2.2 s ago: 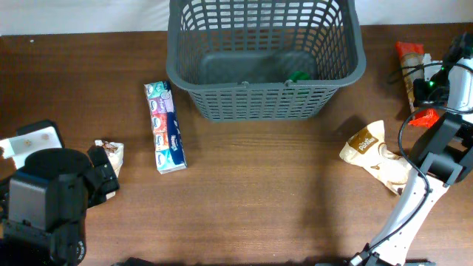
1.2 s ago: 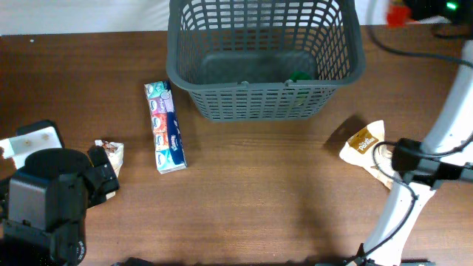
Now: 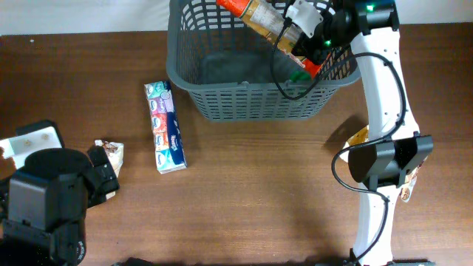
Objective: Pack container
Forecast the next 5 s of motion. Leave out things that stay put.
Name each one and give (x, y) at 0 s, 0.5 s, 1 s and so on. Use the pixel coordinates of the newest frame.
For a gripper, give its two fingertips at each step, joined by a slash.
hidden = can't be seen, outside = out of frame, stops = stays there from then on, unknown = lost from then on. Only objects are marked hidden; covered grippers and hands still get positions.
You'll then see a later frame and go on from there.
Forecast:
orange-ended pasta packet: (270, 30) (270, 62) (268, 70) stops
robot's right gripper: (296, 48)/(297, 47) (289, 59)/(302, 38) (288, 36)/(314, 8) (387, 23)/(442, 10) (467, 55)/outside (428, 111)/(461, 149) (422, 124)/(420, 161) (411, 149)/(402, 179) (402, 145)/(402, 178) (395, 151)/(393, 183) (391, 144)/(386, 175)

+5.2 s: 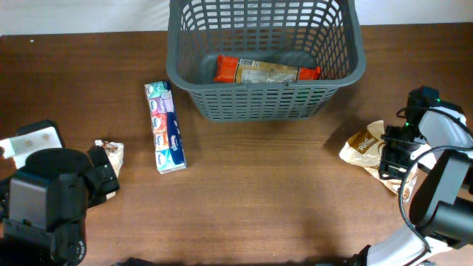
cream pouch with brown label: (382, 159) (381, 160) (381, 160) (381, 161) (383, 158) (410, 106) (404, 38) (341, 20) (301, 29) (287, 40) (271, 69)
robot's right gripper: (387, 148)/(382, 178) (384, 151)/(380, 180) (384, 151)/(379, 179) (381, 159)/(379, 175) (379, 166)/(379, 166) (409, 105)/(409, 106) outside outside (286, 10)/(287, 10) (276, 32)/(278, 30) (267, 39)/(286, 25)

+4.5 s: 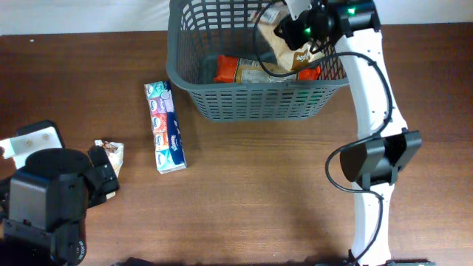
cream pouch with brown label: (287, 40) (271, 69) stops
robot's left gripper: (32, 175)/(94, 153) (32, 175)/(94, 153) (32, 175)/(94, 153) (32, 175)/(94, 153) (32, 175)/(94, 153) (32, 175)/(94, 153) (33, 174)/(95, 152) (86, 148)/(140, 135) (85, 127)/(129, 116) (125, 110)/(160, 103) (134, 118)/(169, 110)
robot's right gripper: (276, 32)/(278, 30) (267, 39)/(286, 25) outside (444, 21)/outside outside (442, 107)/outside (436, 109)/outside stops

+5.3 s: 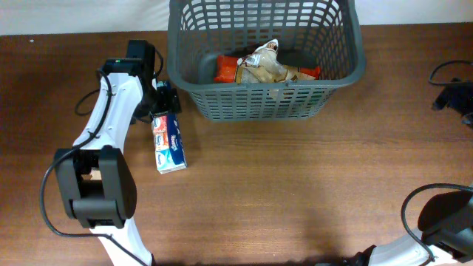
colourful tissue multipack: (166, 127) (166, 127) (166, 127) (166, 127) (166, 127) (165, 126) (157, 122) (121, 80) (96, 10) (225, 7) (230, 30)
robot's left gripper: (142, 120)/(176, 111) (149, 126)/(182, 118) (147, 133)/(179, 125) (148, 137)/(180, 129) (148, 137)/(180, 129) (151, 138)/(177, 132) (163, 134)/(165, 133) (123, 89)/(126, 88) outside outside (247, 8)/(250, 8)

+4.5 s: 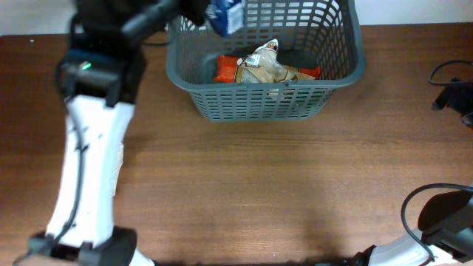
colourful tissue multipack: (225, 7) (230, 30) (235, 52) (238, 64) stops
robot's left gripper: outside (247, 8)/(250, 8) (229, 25)/(252, 27) outside (98, 12)/(146, 11) (27, 101)/(81, 85) (56, 177)/(102, 158) (49, 179)/(93, 164) (76, 176)/(113, 169) (80, 173)/(115, 171) (81, 180)/(116, 177)

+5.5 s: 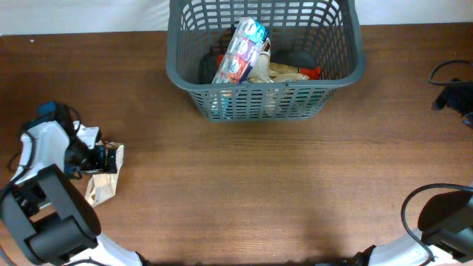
crumpled beige pouch: (104, 174) (105, 173) (106, 173) (107, 171) (107, 168) (137, 107) (174, 32) (234, 6) (258, 31) (286, 59) (302, 64)
robot's left gripper: (81, 177)/(116, 173) (95, 173)/(129, 171) (97, 175)/(131, 173) (100, 174)/(132, 171) (114, 171)/(114, 171) (100, 139)/(101, 139) outside outside (263, 25)/(263, 25) (259, 21)/(286, 38) (181, 8)/(218, 25)

